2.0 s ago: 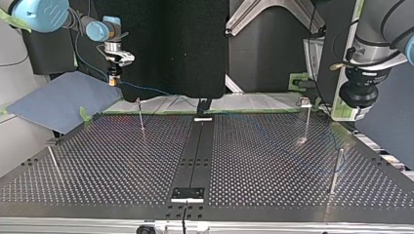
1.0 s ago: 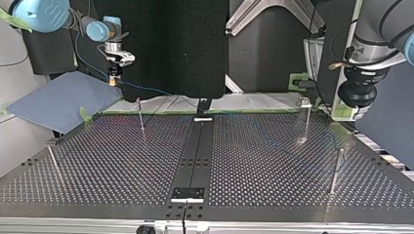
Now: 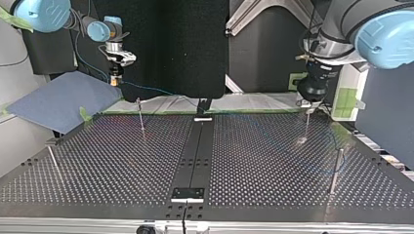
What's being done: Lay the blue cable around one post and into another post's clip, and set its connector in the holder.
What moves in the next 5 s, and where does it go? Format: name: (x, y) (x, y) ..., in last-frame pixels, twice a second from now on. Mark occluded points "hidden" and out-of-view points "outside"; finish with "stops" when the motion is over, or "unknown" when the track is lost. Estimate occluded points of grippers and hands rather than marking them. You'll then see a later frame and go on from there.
robot's left gripper: (305, 105) (263, 92) (239, 73) (225, 74) (207, 86) (190, 82) (177, 70) (177, 74) (183, 75) (187, 76) (184, 88)

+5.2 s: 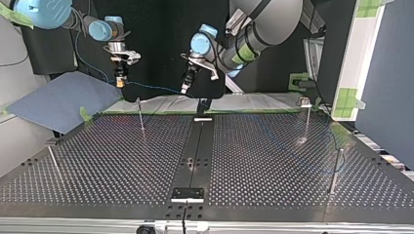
robot's left gripper: (184, 90) (186, 88) (187, 85) (188, 89) (190, 91) (189, 97) (187, 97) (187, 97) (186, 97) (184, 96) (181, 95)

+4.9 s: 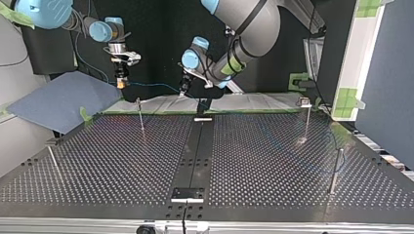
blue cable: (241, 114) (239, 115) (237, 117) (235, 117) (233, 117) (231, 117) stops
robot's left gripper: (182, 95) (175, 94) (166, 91) (160, 92) (156, 91) (150, 90) (146, 89) (143, 90) (146, 94) (146, 94) (151, 100)
robot's right gripper: (123, 84) (116, 83) (109, 85) (103, 87) (100, 90) (98, 93) (93, 95) (92, 96) (93, 99) (95, 101) (95, 102)

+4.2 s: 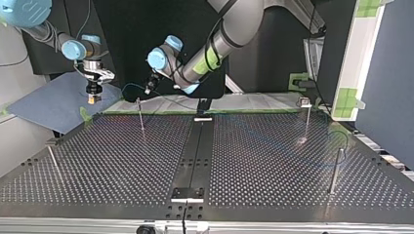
robot's left gripper: (147, 92) (147, 97) (153, 101) (152, 103) (156, 103) (157, 100) (150, 105) (151, 105) (154, 104) (154, 105) (157, 102)
robot's right gripper: (95, 100) (95, 101) (95, 103) (97, 106) (98, 107) (99, 107) (98, 107) (98, 107) (97, 108) stops

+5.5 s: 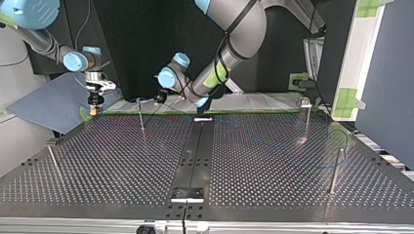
robot's left gripper: (156, 105) (157, 106) (156, 106) (154, 103) (145, 102) (145, 98) (144, 97) (144, 97) (143, 97) (146, 99) (149, 96)

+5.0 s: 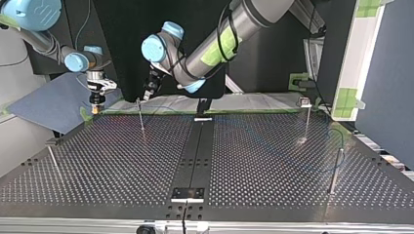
robot's left gripper: (149, 96) (151, 100) (153, 102) (160, 100) (166, 98) (178, 97) (187, 86) (197, 77) (207, 64) (219, 50) (224, 43)
robot's right gripper: (98, 109) (99, 109) (99, 109) (99, 109) (100, 109) (101, 109) (102, 109) (103, 109) (102, 110) (95, 115) (93, 127)

